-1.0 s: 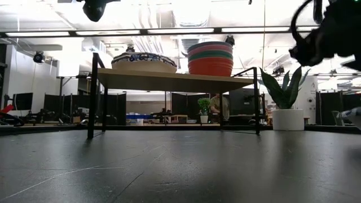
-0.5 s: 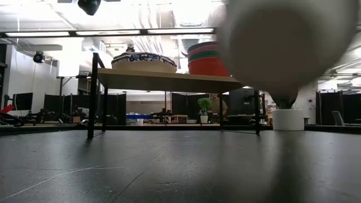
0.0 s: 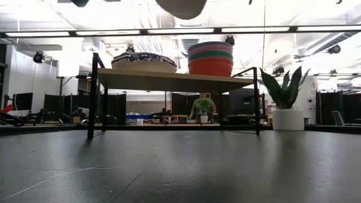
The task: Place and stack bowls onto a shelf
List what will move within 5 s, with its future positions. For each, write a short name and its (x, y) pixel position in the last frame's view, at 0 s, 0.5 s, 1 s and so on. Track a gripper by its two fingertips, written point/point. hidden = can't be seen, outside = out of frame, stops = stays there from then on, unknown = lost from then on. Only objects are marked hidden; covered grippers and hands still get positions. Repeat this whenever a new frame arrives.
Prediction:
white bowl with blue pattern: (182, 1) (162, 16) (154, 29) (148, 40) (146, 46) (146, 48) (147, 49) (147, 52) (145, 58) stops
left gripper: (120, 1)/(118, 1) outside outside outside outside outside outside outside outside (94, 23)/(92, 25) (86, 29)/(84, 32)
right gripper: outside (160, 6)/(160, 3) (158, 13)/(157, 10) (156, 21)/(155, 19) (152, 26)/(151, 24) (149, 28)/(147, 26) (145, 31)/(143, 29) (146, 25)/(144, 23) (143, 17)/(142, 15) (186, 31)/(184, 29) (240, 33)/(238, 30)

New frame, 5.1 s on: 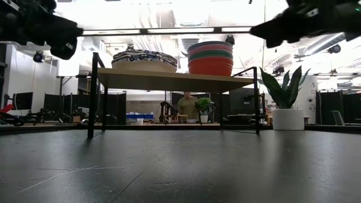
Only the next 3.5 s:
left gripper: (83, 30)/(82, 33) (83, 36)/(82, 38) (87, 42)/(86, 45) (90, 47)/(89, 50) stops
right gripper: (250, 33)/(249, 30) (269, 34)/(268, 31) (288, 20)/(289, 17) (305, 8)/(307, 5) (307, 2)/(309, 0) (305, 4)/(307, 1) stops

